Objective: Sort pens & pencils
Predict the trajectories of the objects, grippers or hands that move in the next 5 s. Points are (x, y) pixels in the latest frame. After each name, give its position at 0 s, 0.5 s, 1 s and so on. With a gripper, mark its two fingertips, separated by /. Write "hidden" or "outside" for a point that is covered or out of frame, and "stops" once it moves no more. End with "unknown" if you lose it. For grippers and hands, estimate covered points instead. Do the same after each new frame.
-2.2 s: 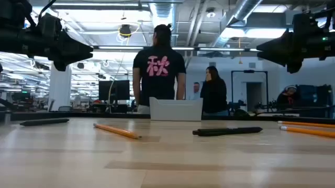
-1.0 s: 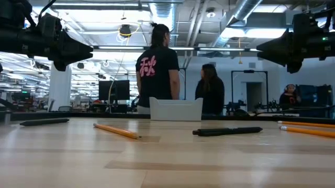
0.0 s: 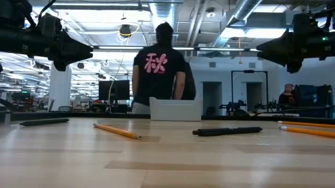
robot's left gripper: (93, 57)/(93, 52) (93, 57)/(93, 52) (93, 57)/(93, 52) (93, 57)/(93, 52) (93, 57)/(93, 52) (93, 58)/(93, 51) (94, 42)/(89, 36) (109, 22)/(95, 27) (87, 8)/(60, 15) outside/(12, 4) outside

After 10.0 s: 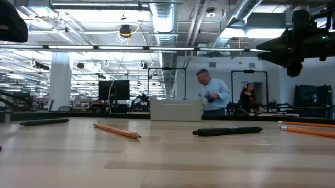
gray plastic bin: hidden hidden hidden (32, 30) (96, 41) (113, 56) (109, 83) (110, 100) (116, 103) (122, 107) (120, 108)
black click pen: (1, 149) (10, 150) (17, 151) (22, 152) stops
robot's left gripper: outside outside outside (39, 37)/(39, 37) (97, 50)/(97, 50) (106, 55)/(106, 55) (102, 77)/(102, 77) (111, 92)/(111, 92) (112, 98)/(112, 98) (117, 100)/(117, 100) (113, 107)/(113, 107)

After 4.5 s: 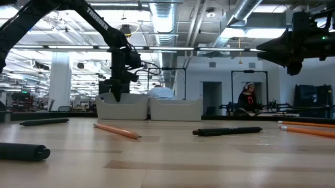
robot's left gripper: (117, 100)/(117, 100) (113, 107)/(113, 107) (115, 106)/(115, 106) (117, 106)/(117, 106) (117, 106)/(117, 106) (118, 106)/(117, 106) (118, 98)/(116, 98) (119, 77)/(118, 78) (139, 31)/(139, 27) (142, 9)/(142, 5) (124, 23)/(124, 20)
robot's right gripper: (256, 49)/(257, 56) (256, 49)/(257, 56) (256, 49)/(257, 56) (256, 49)/(257, 56) (256, 49)/(257, 56) (256, 49)/(257, 56) (256, 49)/(257, 56) (256, 49)/(257, 56) (259, 32)/(258, 43) (272, 7)/(269, 20) (280, 2)/(281, 17)

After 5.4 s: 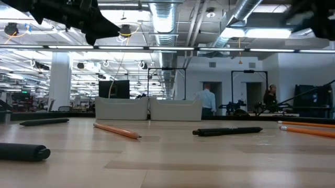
robot's right gripper: (281, 25)/(288, 37) (295, 57)/(308, 61) (274, 70)/(285, 71) (265, 86)/(275, 87) (281, 108)/(292, 108) (284, 118)/(295, 118) (287, 125)/(298, 125) (283, 124)/(293, 124) (283, 125)/(293, 125) (284, 125)/(291, 125) (285, 125)/(290, 125)

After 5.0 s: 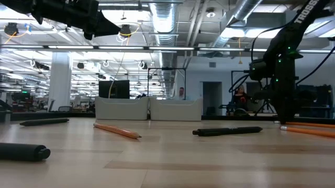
gray plastic bin: (176, 110) (176, 110) (176, 110) (176, 110) (176, 110) (176, 110) (176, 110) (176, 110) (176, 110) (187, 110) (192, 110)
orange pencil: (306, 124) (306, 124) (306, 124) (300, 120) (283, 111) (252, 93) (221, 71) (200, 70) (185, 84) (182, 99) (185, 101)
robot's left gripper: (119, 33)/(120, 31) (119, 33)/(120, 31) (119, 33)/(120, 31) (119, 33)/(120, 32) (123, 43)/(124, 42) stops
robot's right gripper: (285, 125)/(290, 125) (285, 125)/(289, 125) (286, 125)/(289, 125) (284, 124)/(288, 124) (263, 111)/(266, 111) (232, 88)/(235, 89) (203, 57)/(205, 58) (188, 59)/(190, 60) (171, 71)/(172, 71) (177, 97)/(178, 97) (180, 99)/(181, 99)

